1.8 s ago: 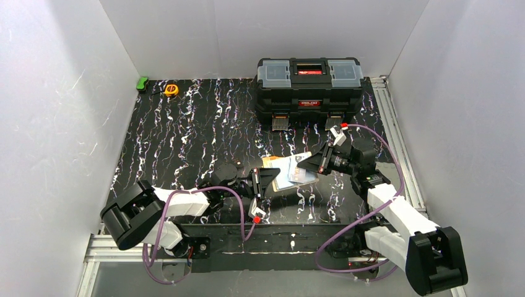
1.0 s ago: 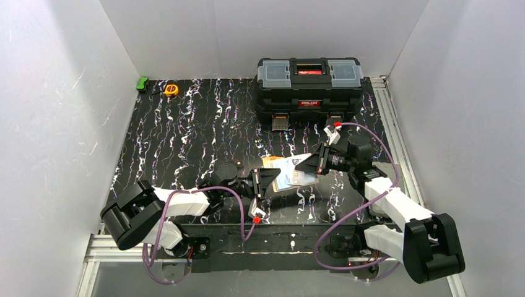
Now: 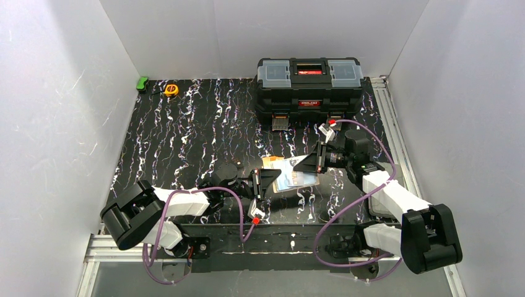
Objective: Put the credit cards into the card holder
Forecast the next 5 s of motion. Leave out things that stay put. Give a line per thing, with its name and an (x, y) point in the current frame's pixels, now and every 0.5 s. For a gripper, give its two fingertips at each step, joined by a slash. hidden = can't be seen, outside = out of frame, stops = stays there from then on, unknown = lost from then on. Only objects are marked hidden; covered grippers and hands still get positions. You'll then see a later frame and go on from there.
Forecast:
tan card holder with clear sleeves: (293, 175) (292, 175) (291, 176) (287, 176) (285, 176) (286, 176) (283, 179) (275, 189) (265, 201) (257, 210) (255, 212)
pale printed credit card: (299, 171) (295, 171) (292, 173) (288, 173) (285, 173) (285, 173) (285, 172) hidden hidden hidden hidden
left gripper: (281, 171)/(279, 176) (281, 170)/(279, 175) (281, 171)/(278, 175) (281, 171)/(278, 175) (280, 170)/(278, 175) (280, 169)/(278, 174) (277, 173)/(274, 177) (268, 182)/(266, 186) (257, 194)/(254, 198) (249, 202)/(246, 207) (247, 205)/(244, 210)
right gripper: (293, 168)/(295, 171) (288, 168)/(291, 171) (286, 166)/(290, 169) (286, 171)/(290, 173) (283, 174)/(288, 176) (282, 176)/(288, 177) (281, 176)/(288, 178) (278, 175)/(287, 177) (283, 179)/(293, 179) (283, 187)/(292, 187) (277, 197)/(287, 195)

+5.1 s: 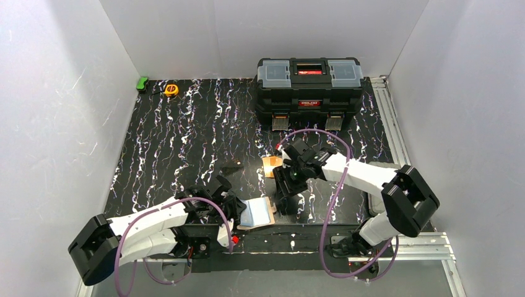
tan card holder with clear sleeves: (254, 213) (254, 212) (255, 211) (257, 209) (262, 206) (267, 203) stops
left gripper: (247, 205)/(244, 210) (247, 204)/(244, 209) (247, 203)/(244, 208) (249, 200)/(247, 208) (260, 193)/(257, 203) (271, 186)/(267, 198) (275, 186)/(272, 197) (275, 188)/(272, 199) (277, 186)/(273, 200) (278, 184)/(272, 202) (277, 182)/(271, 205)
right gripper: (276, 199)/(285, 197) (269, 201)/(277, 197) (273, 203)/(279, 200) (276, 203)/(282, 199) (276, 201)/(282, 197) (276, 199)/(282, 195) (279, 199)/(284, 196) (280, 199)/(286, 196) (282, 198)/(288, 195) (284, 197)/(290, 195) (286, 197)/(292, 194)

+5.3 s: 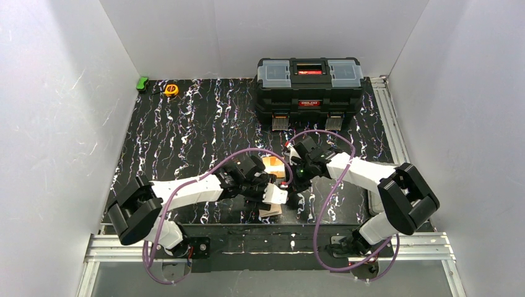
right gripper: (288, 196)/(294, 194) (289, 194)/(294, 192) (290, 191)/(295, 190) (290, 192)/(295, 191) (288, 195)/(294, 195) (289, 197)/(294, 196) (289, 196)/(295, 195) (290, 195)/(295, 195) (290, 195)/(295, 194) (288, 191)/(294, 190) (282, 186)/(288, 187)

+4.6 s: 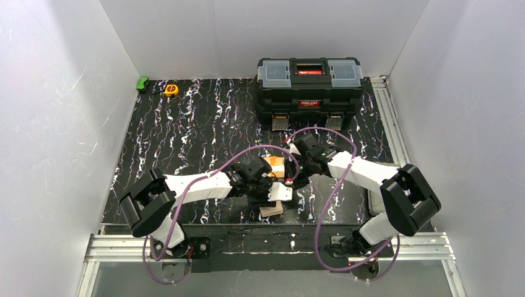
left gripper: (277, 182)/(274, 205) (277, 182)/(274, 205) (277, 182)/(274, 205) (276, 180)/(273, 204) (269, 168)/(270, 202) (257, 173)/(260, 213) (262, 191)/(258, 215) (264, 179)/(260, 216) (263, 182)/(258, 218) (262, 187)/(257, 216) (266, 190)/(259, 214)
right gripper: (288, 190)/(294, 190) (281, 185)/(288, 187) (276, 183)/(282, 185) (275, 186)/(280, 187) (274, 193)/(279, 193) (274, 198)/(278, 196) stops

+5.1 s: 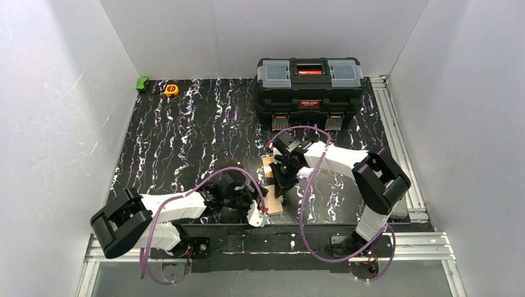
left gripper: (267, 190)/(259, 213) (267, 197)/(259, 212) (266, 201)/(260, 212) stops

